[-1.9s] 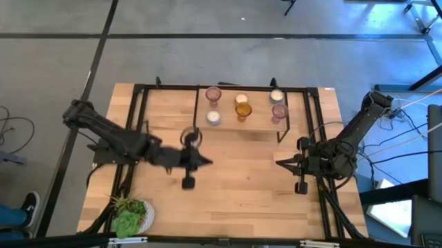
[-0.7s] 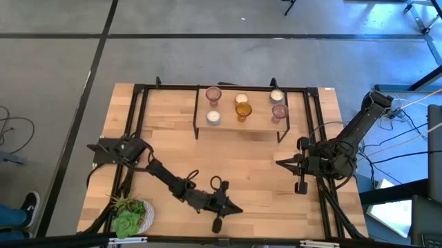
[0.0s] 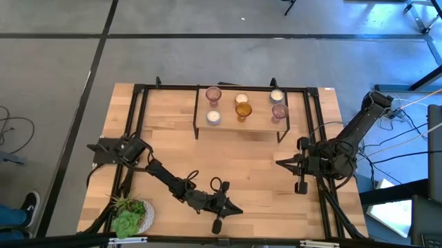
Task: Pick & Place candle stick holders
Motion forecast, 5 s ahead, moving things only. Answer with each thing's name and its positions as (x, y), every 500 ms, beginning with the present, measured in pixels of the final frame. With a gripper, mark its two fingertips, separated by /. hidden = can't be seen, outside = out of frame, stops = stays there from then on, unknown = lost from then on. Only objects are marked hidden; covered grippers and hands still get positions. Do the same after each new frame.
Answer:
robot's right gripper: (277, 163)/(277, 163) (282, 143)/(282, 143) (285, 137)/(285, 137) (279, 145)/(279, 145) (273, 139)/(274, 138) (270, 137)/(270, 137) (259, 150)/(259, 150) (261, 157)/(261, 157) (277, 152)/(277, 152) (275, 149)/(275, 148) (275, 153)/(275, 153)

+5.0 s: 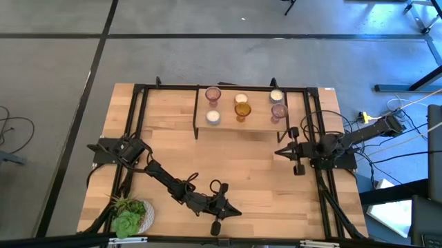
robot's left gripper: (242, 214)/(242, 214) (242, 214)/(242, 214) (241, 215)/(241, 215) (241, 215)/(241, 215) (241, 215)/(241, 215) (238, 215)/(238, 215) (196, 187)/(196, 187) (180, 168)/(180, 168) (175, 160)/(175, 160) (172, 160)/(172, 160) (175, 157)/(175, 157)
robot's right gripper: (275, 153)/(275, 153) (275, 161)/(275, 161) (276, 165)/(275, 165) (273, 161)/(273, 161) stops

